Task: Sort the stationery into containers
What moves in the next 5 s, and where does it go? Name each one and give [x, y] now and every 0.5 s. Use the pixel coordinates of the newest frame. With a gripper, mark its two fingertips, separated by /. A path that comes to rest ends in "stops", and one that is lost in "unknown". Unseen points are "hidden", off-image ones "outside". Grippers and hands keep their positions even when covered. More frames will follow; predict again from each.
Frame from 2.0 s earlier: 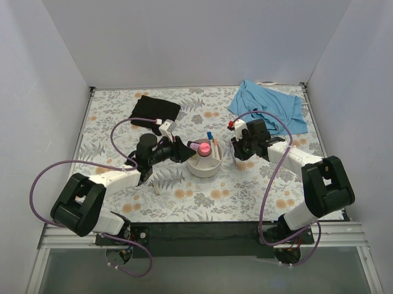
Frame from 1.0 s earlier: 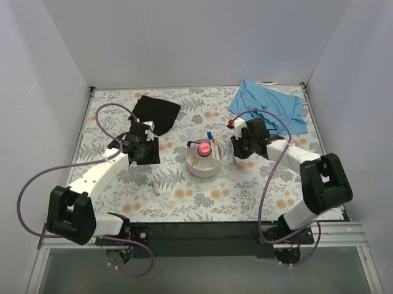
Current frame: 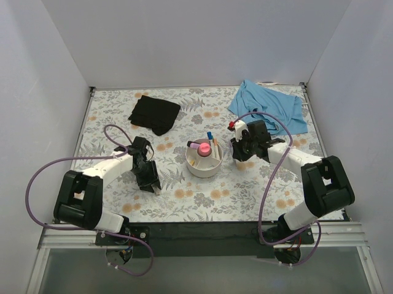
beige eraser stick: [156, 188] [156, 189] hidden hidden [193, 140] [192, 142] [192, 146] [192, 158] stops
robot's left gripper: [154, 191]/[160, 188] [161, 162]/[163, 161] [173, 128]/[175, 127] [182, 135]/[184, 135] [194, 141]/[195, 142] [194, 145]/[195, 146] [193, 146]/[196, 148] [193, 147]/[197, 148] [154, 120]/[166, 119] [142, 130]/[153, 127] [142, 132]/[152, 129]
robot's right gripper: [234, 156]/[235, 155] [237, 159]/[238, 158] [245, 153]/[246, 152] [246, 153]/[248, 152] [248, 155]/[249, 154] [248, 156]/[250, 154] [248, 156]/[250, 155] [248, 156]/[250, 155] [242, 150]/[245, 149] [232, 142]/[235, 141] [229, 142]/[233, 141]

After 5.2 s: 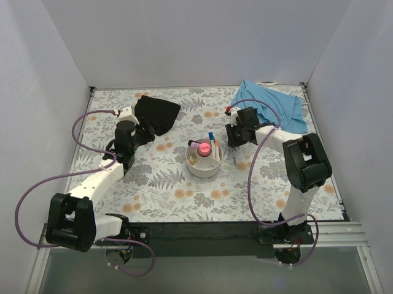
thin lavender pen: [233, 154] [233, 154] [234, 154] [236, 154] [238, 148] [233, 141] [223, 149] [214, 156] [210, 161] [208, 160] [204, 161]
robot's left gripper: [142, 132]/[152, 129] [141, 132]/[152, 129] [141, 135]/[152, 132] [141, 135]/[152, 132] [142, 133]/[153, 131] [146, 122]/[156, 122] [146, 119]/[155, 120] [145, 115]/[154, 117] [145, 119]/[154, 120] [146, 123]/[155, 123] [146, 127]/[155, 127]
robot's right gripper: [229, 144]/[233, 142] [227, 142]/[231, 141] [229, 143]/[232, 141] [229, 143]/[230, 142] [229, 129]/[230, 129] [222, 126]/[222, 125] [211, 132]/[212, 131] [206, 143]/[206, 142] [202, 149]/[202, 148] [199, 144]/[200, 143] [196, 144]/[196, 143]

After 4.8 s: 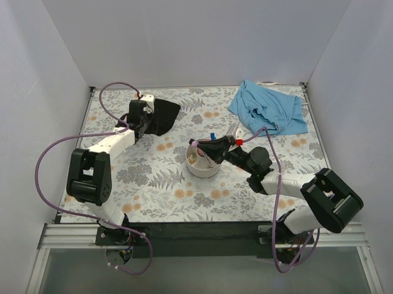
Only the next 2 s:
thin lavender pen: [206, 159] [201, 165] stops
robot's left gripper: [146, 126]/[155, 127] [146, 126]/[155, 127] [140, 115]/[155, 116] [120, 107]/[142, 106] [113, 119]/[133, 116]
robot's right gripper: [198, 143]/[198, 142] [192, 151]/[199, 138] [206, 92]/[223, 80] [257, 113]/[276, 114] [270, 119]/[291, 118]

